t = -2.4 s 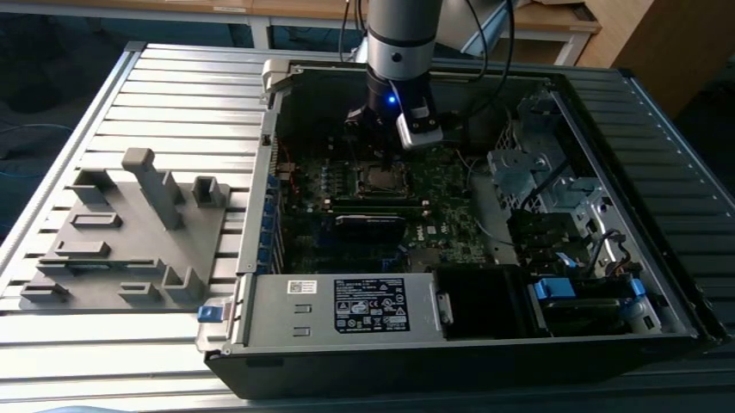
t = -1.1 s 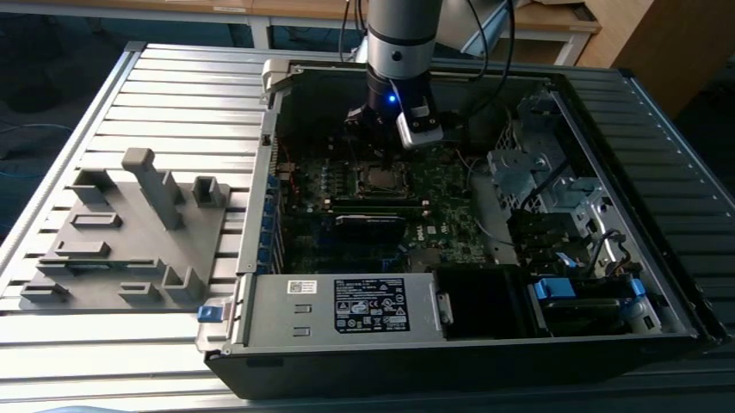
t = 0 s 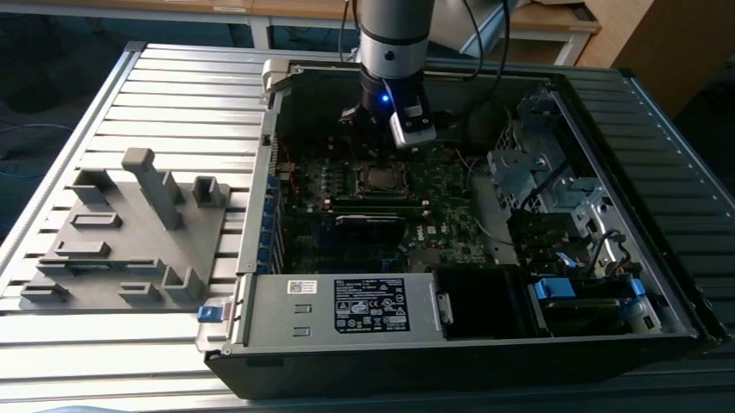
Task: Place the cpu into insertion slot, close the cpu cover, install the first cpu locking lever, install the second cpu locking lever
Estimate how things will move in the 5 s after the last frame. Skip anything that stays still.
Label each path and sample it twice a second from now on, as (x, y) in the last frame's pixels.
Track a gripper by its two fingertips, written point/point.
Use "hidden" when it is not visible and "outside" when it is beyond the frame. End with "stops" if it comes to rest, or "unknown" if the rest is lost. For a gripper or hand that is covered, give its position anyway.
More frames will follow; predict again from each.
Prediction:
metal cpu locking lever: (377, 163) (376, 162) (375, 160) (374, 159) (372, 158) (370, 157) (369, 156) stops

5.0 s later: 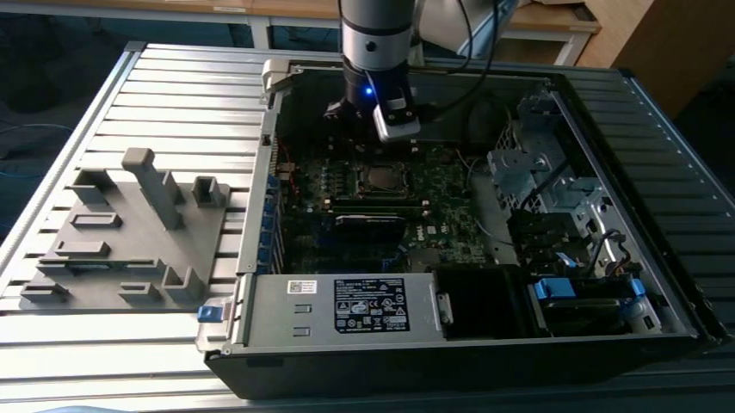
gripper: (372, 165)/(371, 165) (369, 165)/(369, 165) (369, 165)/(369, 165) (369, 163)/(369, 163) (370, 159)/(369, 159) (370, 156)/(369, 156) (370, 155)/(370, 155) (370, 155)/(370, 155) (368, 155)/(368, 155) (361, 155)/(361, 155) (354, 155)/(354, 155)

